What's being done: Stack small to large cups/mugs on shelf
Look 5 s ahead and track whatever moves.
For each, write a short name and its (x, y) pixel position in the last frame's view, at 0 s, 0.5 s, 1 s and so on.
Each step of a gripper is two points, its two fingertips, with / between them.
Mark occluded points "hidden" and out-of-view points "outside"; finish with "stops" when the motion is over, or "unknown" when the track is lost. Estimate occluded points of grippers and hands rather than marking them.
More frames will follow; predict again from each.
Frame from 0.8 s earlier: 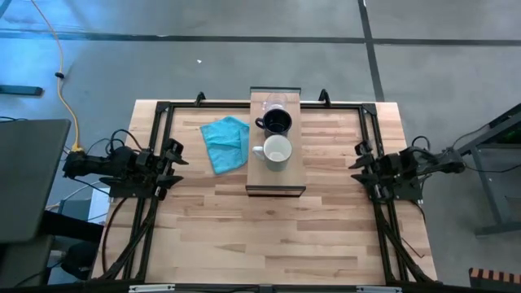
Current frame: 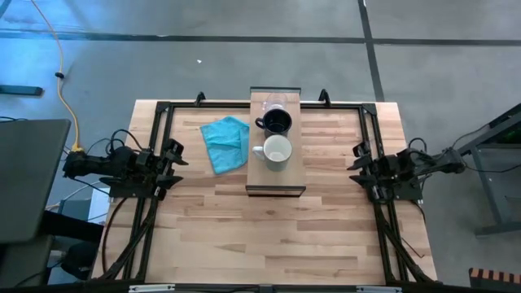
robot's left gripper: (188, 165)/(183, 177) (188, 165)/(183, 177) (188, 164)/(184, 177) (196, 169)/(191, 181) (201, 172)/(196, 184) (203, 168)/(200, 180) (204, 166)/(203, 178) (206, 169)/(204, 180) (208, 172)/(207, 183) (206, 171)/(205, 183) (204, 177)/(201, 189)
robot's right gripper: (349, 176)/(347, 170) (347, 176)/(345, 170) (340, 173)/(338, 167) (333, 178)/(331, 172) (327, 175)/(326, 169) stops

